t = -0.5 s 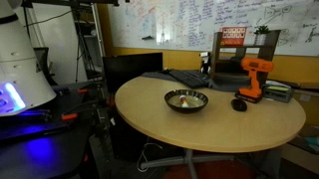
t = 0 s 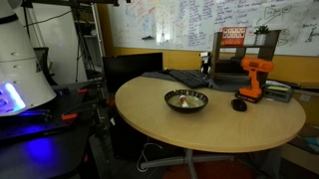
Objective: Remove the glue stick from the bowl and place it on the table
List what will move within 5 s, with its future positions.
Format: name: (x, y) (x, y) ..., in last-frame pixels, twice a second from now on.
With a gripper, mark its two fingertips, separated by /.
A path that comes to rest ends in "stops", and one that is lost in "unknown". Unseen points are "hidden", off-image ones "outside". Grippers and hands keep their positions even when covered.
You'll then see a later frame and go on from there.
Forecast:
glue stick with white cap: (184, 101) (184, 101) (184, 101) (184, 101) (184, 101) (184, 101) (184, 101) (184, 101) (183, 101) (178, 95) (172, 88)
gripper: outside/(130, 3) (155, 27)/(144, 31) (167, 49)/(150, 51) (171, 49)/(153, 51) (175, 62)/(156, 62) (184, 82)/(166, 81) (187, 90)/(170, 89) (189, 99)/(175, 98) (186, 102)/(180, 101) (183, 93)/(177, 93) (170, 74)/(164, 74)

